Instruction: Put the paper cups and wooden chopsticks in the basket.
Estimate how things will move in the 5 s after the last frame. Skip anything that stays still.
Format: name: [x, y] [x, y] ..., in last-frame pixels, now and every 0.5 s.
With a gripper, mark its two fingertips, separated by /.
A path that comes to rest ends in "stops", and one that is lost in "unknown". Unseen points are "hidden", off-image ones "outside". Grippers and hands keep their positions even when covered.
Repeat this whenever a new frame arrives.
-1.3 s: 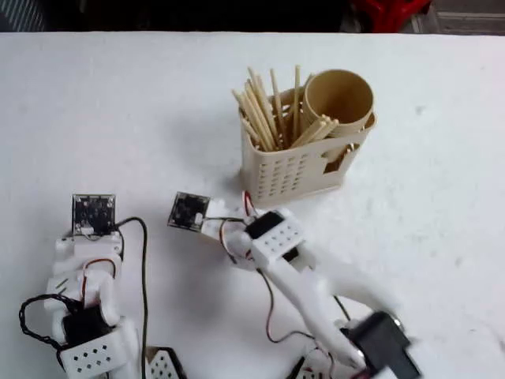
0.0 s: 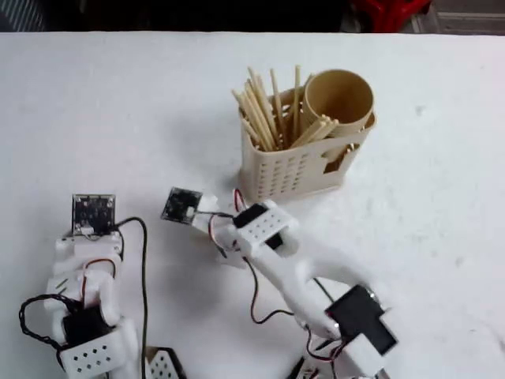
wooden chopstick: hidden hidden hidden [273, 161] [275, 33] [261, 111] stops
left gripper: [103, 257]/[110, 257] [103, 257]/[110, 257] [103, 257]/[110, 257] [103, 257]/[110, 257] [103, 257]/[110, 257] [103, 257]/[110, 257] [106, 257]/[114, 257] [123, 258]/[131, 260] [134, 259]/[142, 261] stops
right gripper: [222, 240]/[224, 234] [230, 207]/[235, 202] [239, 175]/[246, 170] [248, 142]/[256, 138] [264, 26]/[279, 21] [271, 81]/[297, 67] [329, 155]/[336, 152] [337, 197]/[344, 196] [344, 237]/[350, 236] [346, 257]/[353, 257] [346, 257]/[353, 257]

